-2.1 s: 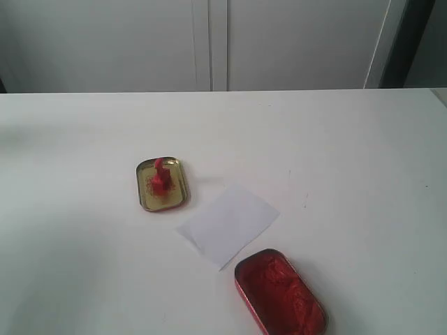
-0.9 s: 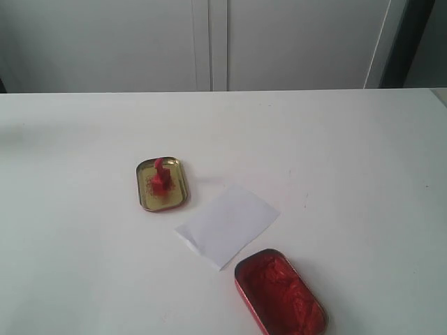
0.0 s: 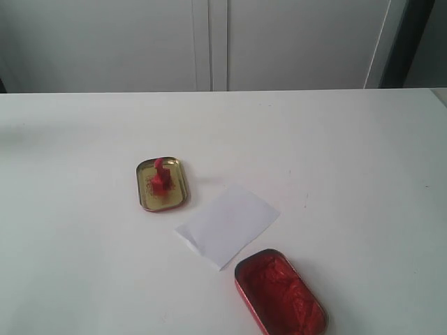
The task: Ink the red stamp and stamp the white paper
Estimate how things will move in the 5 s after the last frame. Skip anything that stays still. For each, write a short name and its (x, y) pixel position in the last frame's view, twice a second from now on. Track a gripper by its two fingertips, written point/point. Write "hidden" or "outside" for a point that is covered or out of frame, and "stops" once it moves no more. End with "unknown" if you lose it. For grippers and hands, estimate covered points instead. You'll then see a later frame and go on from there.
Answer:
robot's right gripper: outside outside outside outside (334, 112)/(334, 112) (245, 133)/(245, 133) (183, 140)/(183, 140) (157, 141)/(157, 141) (137, 138)/(137, 139) (140, 141)/(140, 141) (153, 151)/(154, 151)

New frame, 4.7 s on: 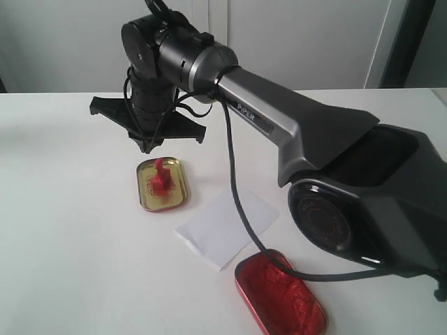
red stamp: (161, 178) (161, 178) (161, 178) (161, 178) (161, 178) (160, 175) (158, 159) (156, 147) (175, 147) (223, 175) (263, 212)
robot's right gripper: (149, 150)/(149, 150) (152, 147)/(161, 149) (153, 155)/(165, 158) (156, 169)/(170, 172) (156, 174)/(170, 177) (160, 174)/(167, 175) (161, 162)/(169, 163) (149, 141)/(157, 142) (169, 141)/(178, 140) (221, 169)/(230, 167) (261, 200)/(271, 198)

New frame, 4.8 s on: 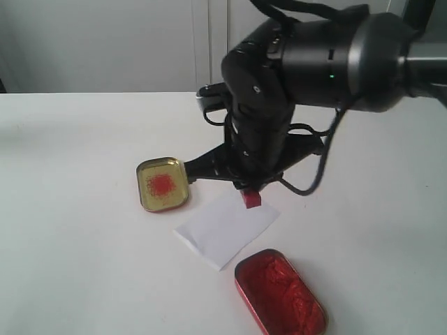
red stamp: (251, 195) (281, 237) (302, 272) (284, 284) hidden hidden hidden hidden hidden hidden hidden
red ink pad tin: (281, 295) (281, 295) (281, 295) (281, 295) (281, 295) (281, 295) (281, 295) (283, 293) (283, 281) (279, 272) (275, 269)
robot's right gripper: (244, 188)/(253, 186) (282, 221)/(292, 220) (298, 270)/(308, 268) (271, 280)/(281, 276) (269, 276)/(277, 271) (270, 290)/(277, 285) (272, 293)/(279, 287) (271, 284)/(279, 279) (272, 254)/(280, 250) (268, 251)/(276, 247) (264, 247)/(272, 243)

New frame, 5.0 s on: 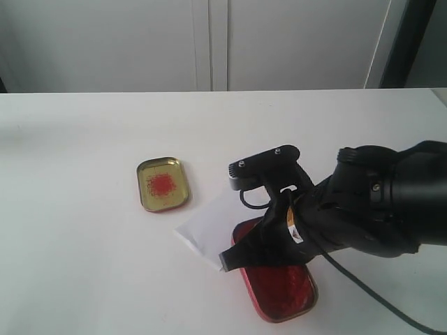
red stamp: hidden hidden hidden (265, 265) (268, 262) (268, 261) (265, 256) (261, 248) (248, 219) (236, 206) (232, 204)
red ink pad tin: (275, 269) (270, 274) (266, 278) (267, 282) stops
robot's right gripper: (264, 247)/(272, 243) (257, 254)/(265, 251) (255, 256)/(263, 254) (259, 258)/(267, 257) (265, 254)/(274, 255) (267, 255)/(276, 257) (263, 253)/(272, 256) (259, 245)/(268, 246) (246, 212)/(255, 212) (233, 203)/(240, 201) (229, 203)/(236, 201)

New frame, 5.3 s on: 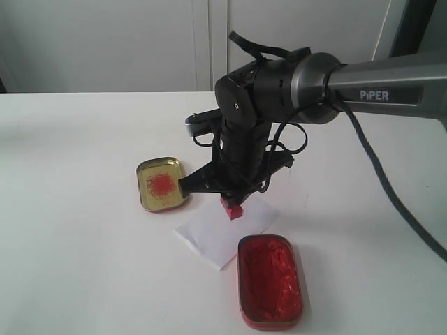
red stamp: (232, 206) (228, 208) (228, 211) (228, 213) (228, 216) (228, 216) (228, 216) (228, 216) (229, 215) (230, 209) (230, 200)
robot's right gripper: (228, 203)/(236, 201) (226, 205)/(233, 204) (225, 205)/(233, 205) (229, 221)/(236, 221) (230, 225)/(237, 224) (229, 224)/(236, 223) (229, 224)/(236, 223) (227, 221)/(235, 220) (225, 214)/(233, 213) (228, 210)/(235, 209) (226, 196)/(233, 196)

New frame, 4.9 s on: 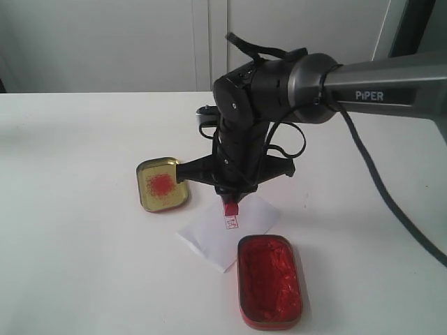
red stamp: (230, 204) (226, 183) (222, 162) (218, 148) (215, 160) (213, 167) (216, 167) (219, 166) stops
robot's right gripper: (226, 199)/(234, 199) (223, 191)/(230, 191) (212, 168)/(219, 170) (212, 143)/(218, 146) (210, 157)/(215, 162) (207, 162)/(212, 167) (204, 156)/(217, 172) (213, 147)/(229, 162) (218, 143)/(234, 155) (225, 146)/(225, 146) (227, 149)/(227, 149)

